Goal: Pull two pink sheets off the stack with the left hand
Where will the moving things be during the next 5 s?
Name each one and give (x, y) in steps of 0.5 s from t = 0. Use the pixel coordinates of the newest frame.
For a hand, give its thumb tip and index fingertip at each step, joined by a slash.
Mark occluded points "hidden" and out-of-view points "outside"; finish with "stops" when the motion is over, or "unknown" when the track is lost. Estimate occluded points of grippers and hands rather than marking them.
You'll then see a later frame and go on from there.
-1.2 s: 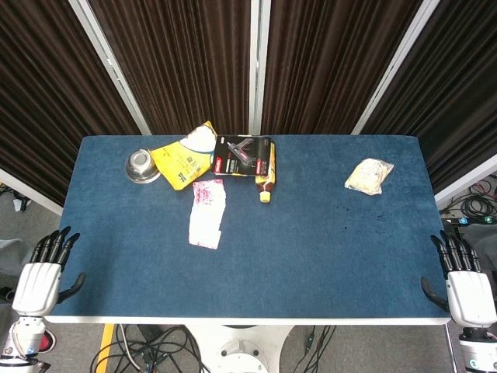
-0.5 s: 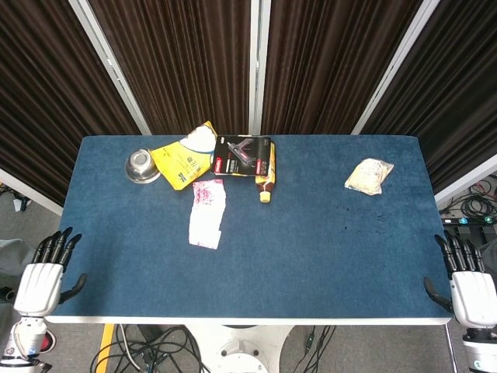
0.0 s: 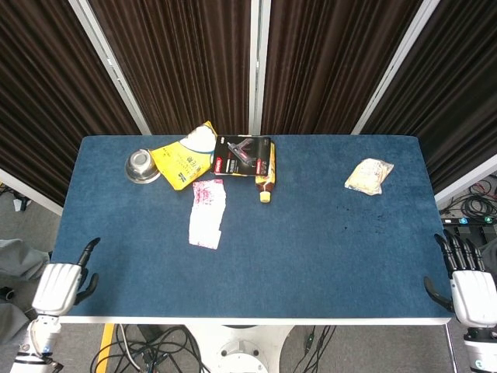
pink patterned sheet: (205, 238) (205, 238) (205, 238) (205, 238) (194, 237) (169, 237) (150, 237) stops
pink patterned sheet: (204, 232) (204, 232) (204, 232) (204, 232) (202, 232) (199, 232) (199, 232) (199, 232) (199, 232) (202, 239) (205, 256)
left robot hand: (96, 274)/(99, 239) (149, 269)/(163, 240) (182, 261)/(197, 236) (187, 257)/(203, 236) (177, 259)/(192, 237) (153, 259)/(166, 237) (137, 253)/(148, 228) (167, 252)/(180, 229) (182, 252)/(195, 231) (185, 260)/(197, 239) (183, 268)/(198, 244)
right robot hand: (426, 277)/(436, 235) (433, 277)/(443, 234) (433, 276)/(443, 233) (436, 275)/(446, 232) (435, 275)/(445, 232) (430, 275)/(440, 232) (425, 274)/(434, 232) (426, 274)/(435, 232) (429, 273)/(438, 231) stops

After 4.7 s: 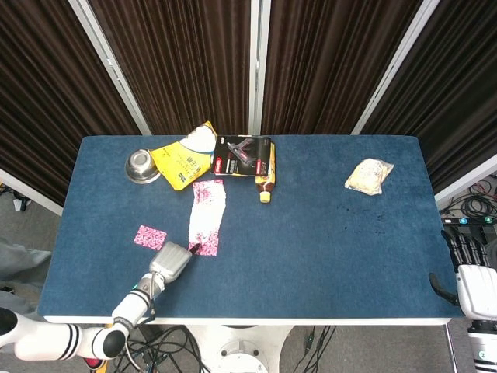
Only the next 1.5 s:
pink patterned sheet: (203, 245) (205, 263) (207, 274) (207, 274)
left robot hand: (186, 266)/(200, 245) (181, 269)/(197, 243) (151, 266)/(162, 234) (111, 259)/(111, 221)

